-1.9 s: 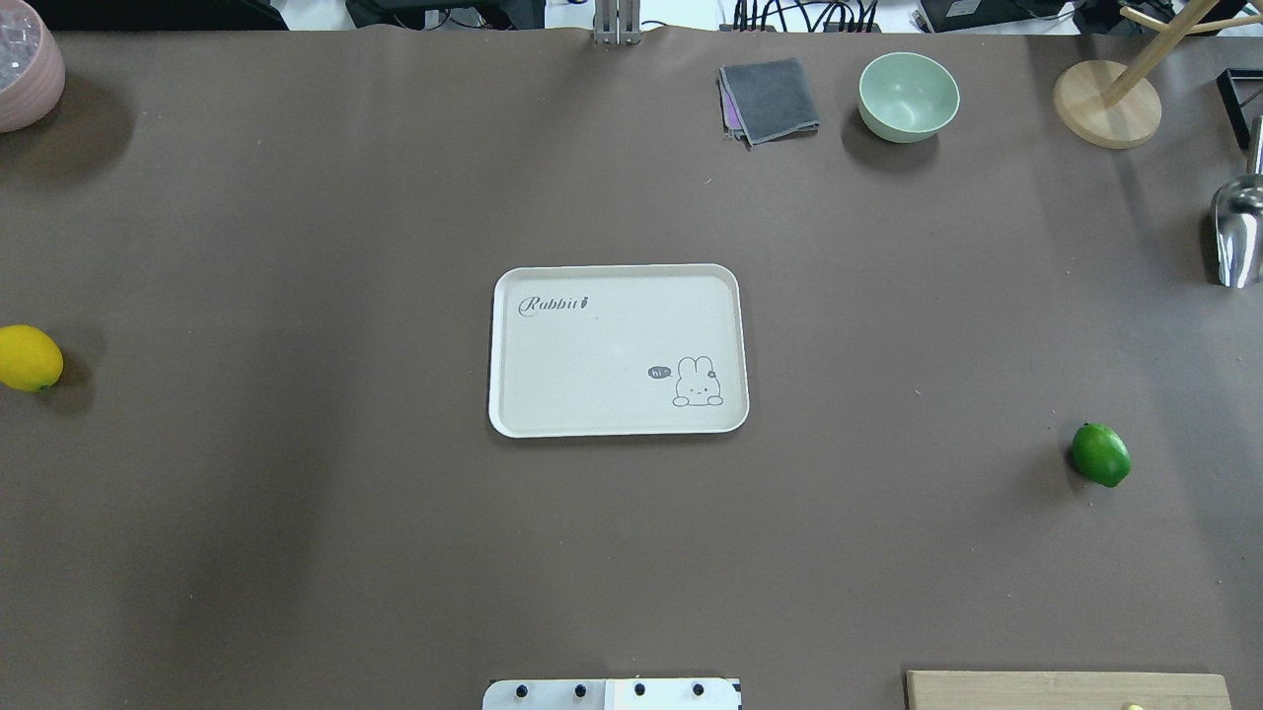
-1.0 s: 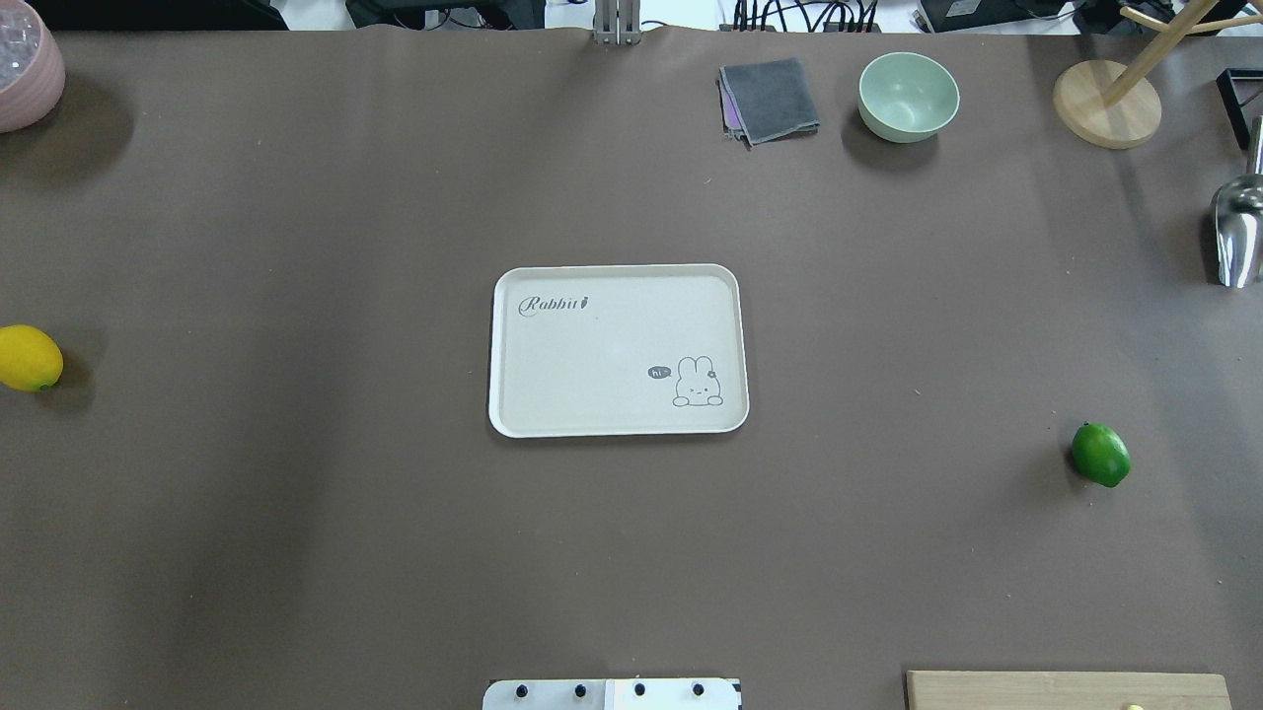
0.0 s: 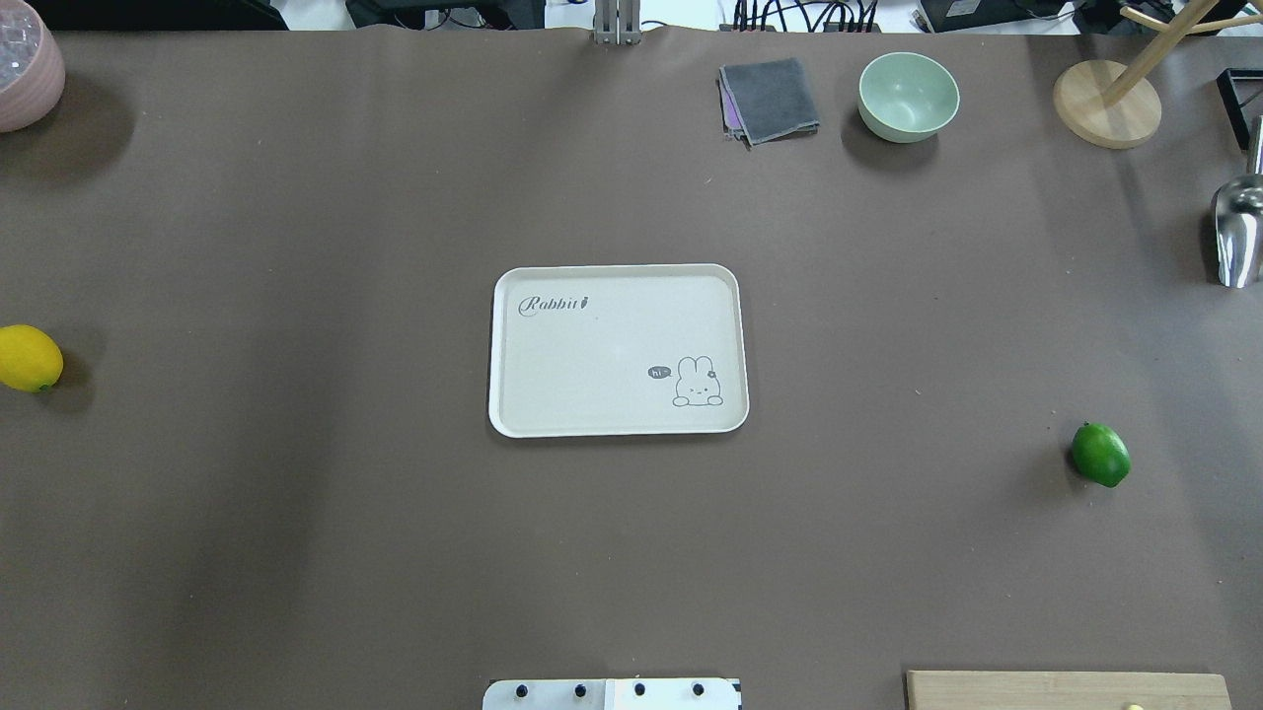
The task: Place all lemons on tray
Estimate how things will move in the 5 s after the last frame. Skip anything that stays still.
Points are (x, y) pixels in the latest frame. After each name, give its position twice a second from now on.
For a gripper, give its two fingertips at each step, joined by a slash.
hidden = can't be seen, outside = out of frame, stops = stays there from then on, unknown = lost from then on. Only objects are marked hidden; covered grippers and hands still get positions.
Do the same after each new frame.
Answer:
robot's right gripper: outside outside outside outside outside outside outside outside (1185, 316)/(1255, 305) (1110, 380)/(1178, 369) (1085, 426)/(1153, 414)

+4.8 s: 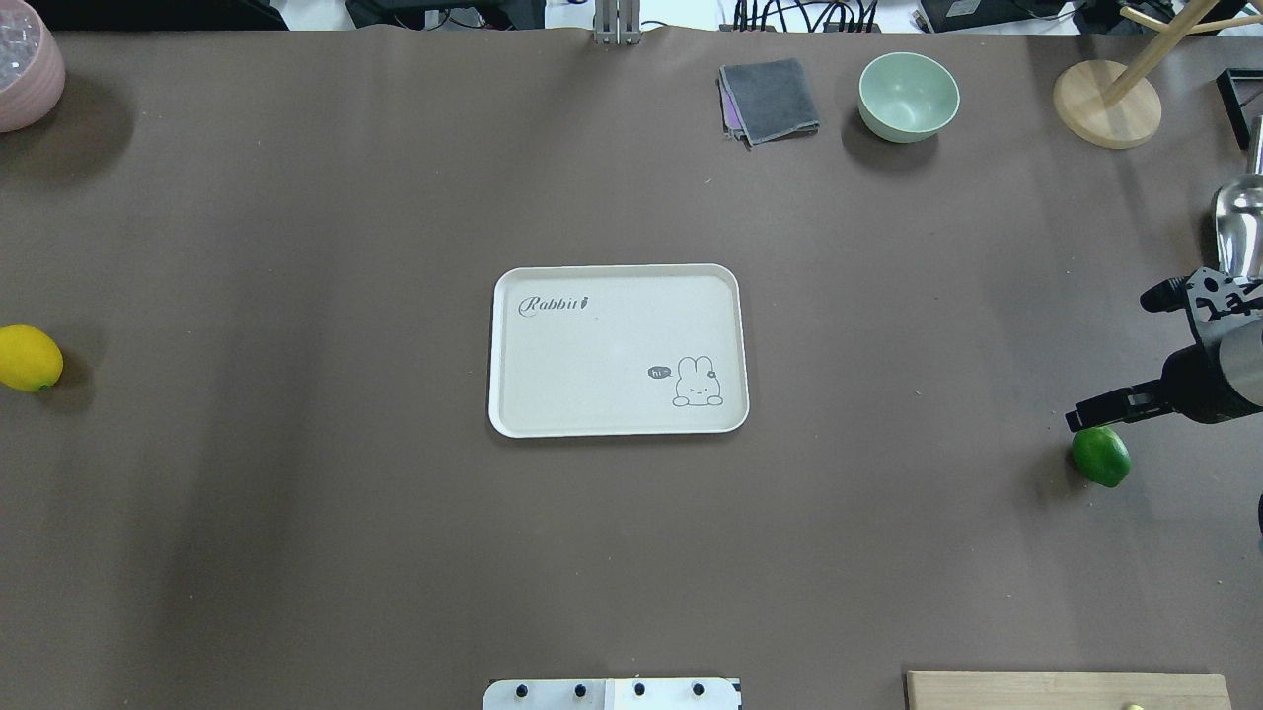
yellow lemon: (26, 357) (26, 357) (26, 357) (26, 357) (26, 357) (26, 357) (26, 357) (26, 357) (28, 358) (44, 347) (165, 322)
green lime: (1101, 454) (1101, 454) (1096, 446) (1091, 437) (1057, 411) (1010, 377) (964, 344) (927, 327) (905, 326) (868, 331) (806, 329)
robot's left gripper: outside outside outside outside outside outside/(1, 318) outside/(57, 313) (35, 348)/(92, 332) (64, 367)/(119, 353) (90, 376)/(132, 365) (155, 306)/(195, 289)
robot's right gripper: (1085, 413)/(1153, 401) (1087, 443)/(1155, 429) (1081, 450)/(1146, 436) (1077, 435)/(1116, 427) (1049, 398)/(1087, 392) (981, 344)/(1020, 340) (935, 320)/(975, 316) (899, 311)/(938, 306) (886, 309)/(926, 304) (862, 313)/(902, 308) (786, 328)/(826, 324)

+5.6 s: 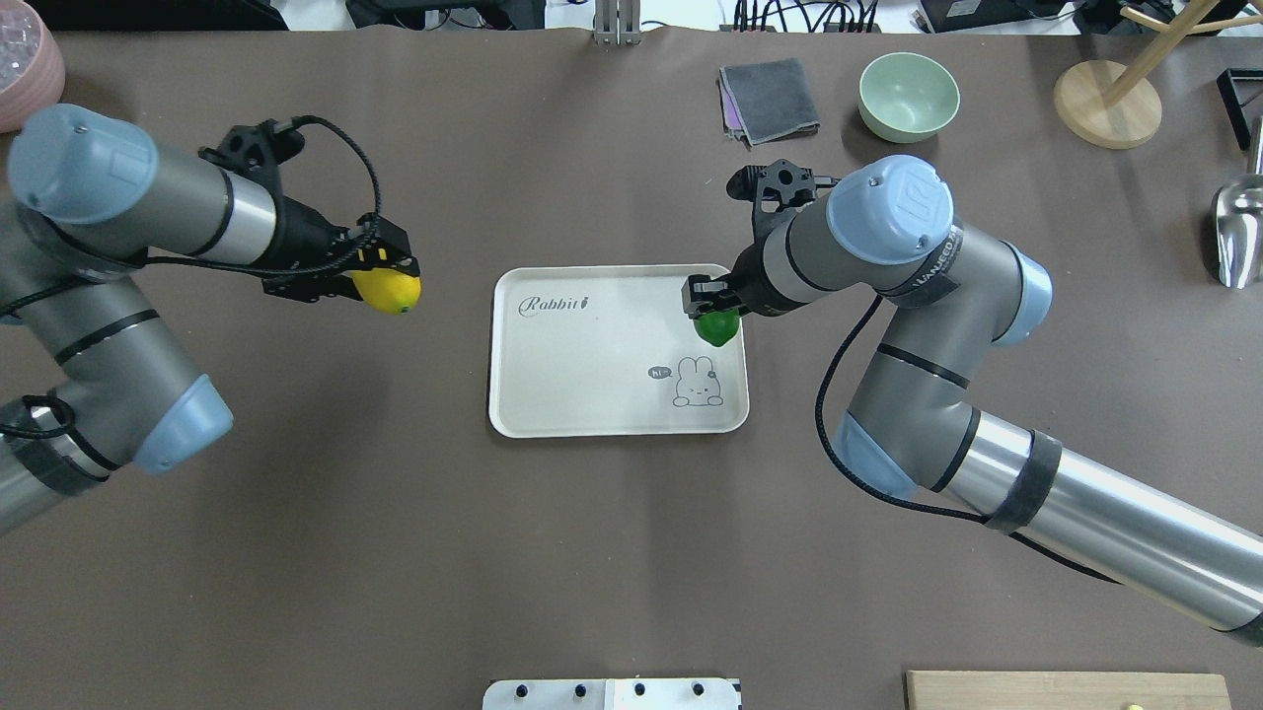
yellow lemon: (385, 284) (457, 314) (530, 345) (564, 360) stops
green lime: (716, 319) (702, 331) (688, 342) stops
robot's left gripper: (388, 302)/(432, 282) (496, 348)/(543, 330) (549, 365)/(597, 349) (561, 369)/(610, 353) (537, 338)/(602, 323) (377, 257)/(451, 270) (156, 234)/(227, 250) (4, 276)/(70, 294) outside outside outside
robot's right gripper: (706, 304)/(745, 302) (688, 328)/(727, 326) (668, 322)/(719, 323) (670, 277)/(739, 284) (738, 217)/(809, 224) (934, 191)/(1003, 177) (1108, 189)/(1179, 173) outside outside outside outside

